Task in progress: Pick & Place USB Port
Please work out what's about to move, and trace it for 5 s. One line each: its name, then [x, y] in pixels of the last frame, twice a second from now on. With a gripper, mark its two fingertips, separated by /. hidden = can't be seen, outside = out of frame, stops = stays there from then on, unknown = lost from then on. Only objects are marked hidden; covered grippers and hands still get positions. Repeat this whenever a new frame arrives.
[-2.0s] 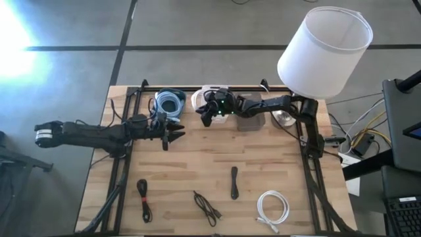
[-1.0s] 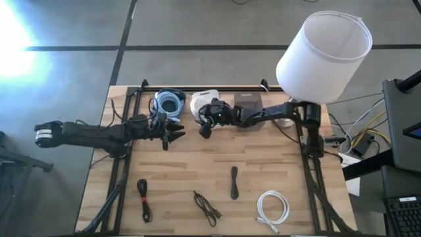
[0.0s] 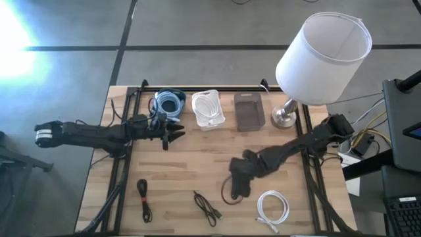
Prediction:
coiled white USB cable: [272, 210] [272, 210] [272, 210] [272, 207] [255, 197] [232, 170] [228, 155] [229, 151] [226, 149] [222, 145] [214, 125]
robot's left gripper: [184, 126]/[185, 131] [183, 121]/[185, 126] [182, 117]/[184, 121] [182, 116]/[184, 121] [182, 116]/[183, 120] [189, 130]/[189, 135] [213, 147]/[213, 151] [219, 149]/[219, 154] [218, 147]/[219, 152] [218, 145]/[219, 146] [213, 127]/[214, 128]
robot's right gripper: [236, 181]/[238, 173] [261, 194]/[265, 187] [270, 195]/[272, 187] [269, 191]/[270, 184] [253, 181]/[253, 180] [234, 152]/[235, 151] [230, 141]/[231, 140] [232, 138]/[233, 137] [229, 137]/[230, 136] [227, 140]/[229, 137] [228, 137]/[232, 133]

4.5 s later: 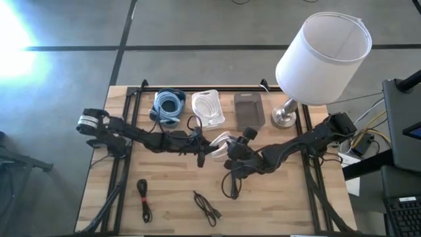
coiled white USB cable: [222, 145] [214, 125] [206, 105] stops
robot's left gripper: [218, 145]/[219, 146] [213, 127]/[214, 128] [205, 103]/[206, 104] [208, 104]/[209, 105] [201, 106]/[203, 108] [199, 103]/[203, 105] [192, 99]/[195, 102] [191, 102]/[194, 105] stops
robot's right gripper: [227, 140]/[229, 137] [228, 137]/[232, 133] [230, 136]/[233, 131] [229, 136]/[233, 131] [229, 138]/[232, 133] [225, 148]/[228, 143] [225, 154]/[228, 149] [231, 166]/[235, 163] [236, 173]/[240, 171] [234, 173]/[238, 171] [231, 172]/[235, 171]

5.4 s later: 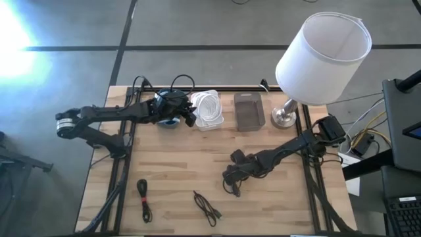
tightly bundled black cable: [233, 181] [237, 165] [244, 128] [252, 110] [251, 110] [251, 109] [249, 110] stops
robot's left gripper: [191, 104]/[195, 107] [191, 104]/[195, 107] [191, 104]/[195, 107] [191, 104]/[195, 107] [191, 104]/[195, 107] [191, 104]/[195, 107] [191, 104]/[194, 107] [196, 116]/[198, 120] [198, 124]/[200, 129] [199, 124]/[201, 128] [201, 141]/[202, 146]
robot's right gripper: [228, 171]/[231, 169] [225, 161]/[226, 160] [242, 116]/[243, 116] [253, 100]/[254, 100] [253, 100]/[254, 100] [250, 101]/[253, 101] [245, 106]/[249, 104] [225, 123]/[228, 120] [214, 169]/[216, 165] [211, 183]/[213, 179] [203, 199]/[204, 194]

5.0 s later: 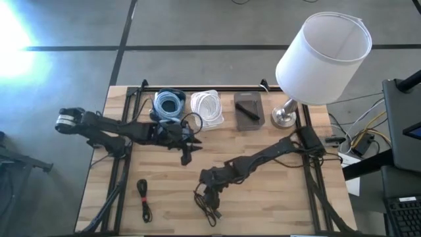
loosely looped black USB cable: [207, 209] [207, 208] [207, 207] [207, 206] [207, 205] [209, 201] [227, 163] [244, 110] [247, 102] [245, 109] [245, 111]
robot's left gripper: [201, 141]/[202, 146] [199, 157]/[199, 162] [198, 160]/[197, 166] stops
robot's right gripper: [203, 199]/[204, 194] [200, 203]/[202, 196] [198, 202]/[200, 195] [202, 200]/[205, 194] [203, 200]/[206, 195] [204, 197]/[204, 197] [226, 162]/[226, 162] [246, 99]/[247, 99] [250, 98]/[250, 98] [242, 106]/[243, 106] [241, 109]/[242, 107]

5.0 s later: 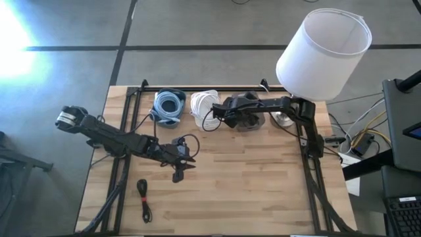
black cable with red tie: [144, 201] [144, 201] [144, 201] [144, 201] [147, 200] [154, 195] [163, 188] [170, 181] [179, 170] [181, 166] [182, 165]
robot's left gripper: [195, 161]/[195, 166] [195, 162]/[195, 167] [184, 181]/[182, 186] [153, 201]/[149, 206] [144, 201]/[140, 205] [153, 194]/[150, 198] [164, 185]/[163, 190] [167, 182]/[167, 184] [177, 171]/[177, 172] [179, 166]/[179, 167] [179, 167]/[180, 168]
robot's right gripper: [241, 109]/[242, 107] [240, 109]/[244, 105] [237, 114]/[242, 110] [231, 138]/[236, 133] [231, 140]/[235, 134] [234, 140]/[238, 135] [233, 141]/[236, 135] [226, 142]/[230, 137] [203, 166]/[204, 159] [192, 177]/[191, 169] [188, 173]/[188, 162]

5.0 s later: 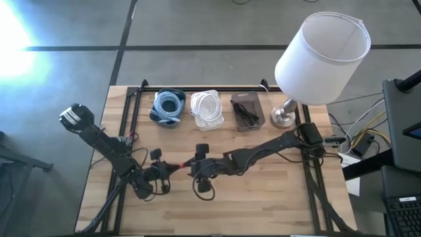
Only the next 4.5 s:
black cable with red tie: [182, 165] [184, 169] [184, 167] [185, 166] [211, 141] [245, 117] [250, 113] stops
robot's left gripper: [179, 167]/[180, 168] [181, 168]/[181, 169] [181, 168]/[181, 170] [181, 167]/[182, 170] [180, 166]/[182, 171] [180, 166]/[182, 171] [180, 166]/[182, 171] [180, 167]/[182, 172] [176, 163]/[177, 169] [163, 143]/[164, 148]
robot's right gripper: [188, 173]/[188, 162] [187, 168]/[188, 158] [189, 167]/[189, 165] [190, 167]/[190, 164] [213, 143]/[214, 141] [243, 118]/[245, 117] [250, 110]/[253, 109] [248, 112]/[254, 109] [236, 136]/[241, 131] [251, 169]/[252, 161]

